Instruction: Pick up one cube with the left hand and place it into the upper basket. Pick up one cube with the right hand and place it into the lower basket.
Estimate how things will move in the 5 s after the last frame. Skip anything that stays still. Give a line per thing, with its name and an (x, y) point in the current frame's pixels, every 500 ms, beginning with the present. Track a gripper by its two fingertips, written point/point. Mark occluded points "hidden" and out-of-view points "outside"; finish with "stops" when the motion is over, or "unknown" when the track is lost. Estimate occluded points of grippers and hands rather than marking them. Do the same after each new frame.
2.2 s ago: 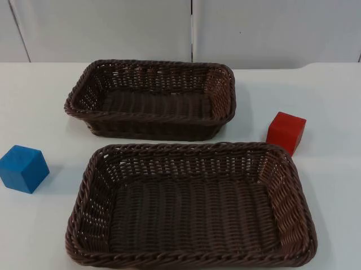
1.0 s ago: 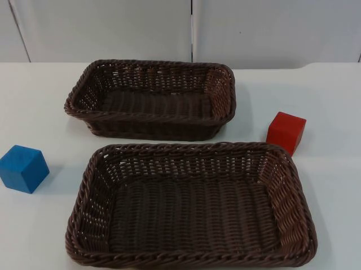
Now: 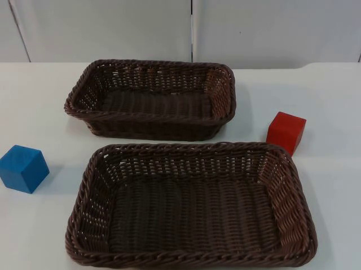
blue cube: (24, 169) (24, 169) (24, 169) (24, 169) (24, 169) (24, 169) (24, 169) (24, 169) (24, 169) (16, 144) (5, 96)
left gripper: outside (18, 69)/(0, 65) (42, 95)/(0, 90) (45, 119)/(0, 110) (52, 145)/(0, 129) (46, 153)/(0, 136) (47, 161)/(1, 143) (48, 169)/(2, 150) (49, 177)/(3, 157) (36, 148)/(1, 135) (23, 99)/(0, 90)

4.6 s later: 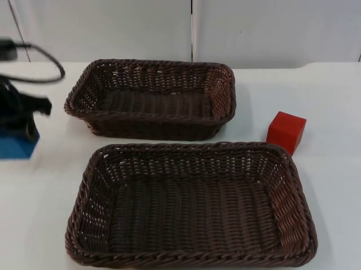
blue cube: (14, 137) (3, 86) (0, 67) (6, 51) (63, 11) (113, 21) (126, 31) (135, 69) (138, 94) (139, 102) (139, 103)
left gripper: (34, 141)/(0, 129) (20, 88)/(0, 80) (15, 69)/(0, 61) (25, 55)/(0, 47) (86, 13)/(42, 8) (133, 24)/(95, 15) (145, 35)/(108, 24) (150, 72)/(118, 61) (151, 100)/(121, 88) (153, 111)/(123, 97) (157, 105)/(116, 91)

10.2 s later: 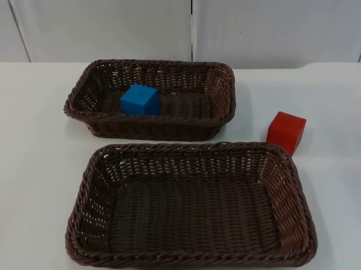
red cube: (286, 133) (286, 133) (286, 133) (286, 133) (286, 133) (288, 133) (298, 124) (321, 72) (344, 15) (337, 18) (298, 29)
right gripper: outside outside (315, 82)/(360, 58) (285, 105)/(335, 79) (271, 132)/(315, 106) (267, 146)/(306, 121) (277, 132)/(309, 114) (296, 82)/(332, 61) (319, 22)/(358, 3) (310, 26)/(351, 7) (267, 40)/(311, 17)

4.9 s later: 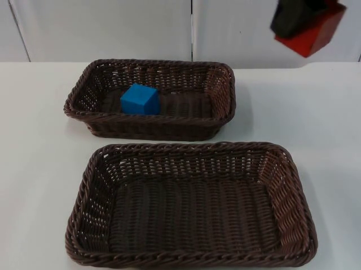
red cube: (310, 24) (247, 48) (218, 72) (215, 105) (212, 137) (208, 169) (201, 196) (198, 208) stops
right gripper: (280, 34)/(324, 12) (215, 62)/(262, 35) (186, 93)/(234, 59) (187, 124)/(229, 92) (187, 156)/(225, 126) (186, 187)/(221, 158) (177, 217)/(215, 186) (172, 217)/(215, 184) (168, 197)/(219, 162) (167, 125)/(227, 104) (177, 28)/(247, 28)

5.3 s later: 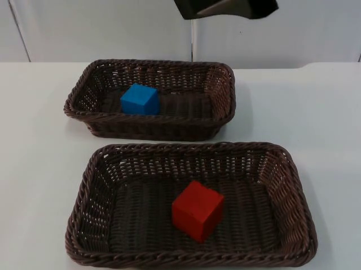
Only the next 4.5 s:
right gripper: (188, 17)/(264, 15) (219, 27)/(310, 27) (307, 49)/(342, 49) (360, 62)/(360, 62) outside outside outside outside outside outside

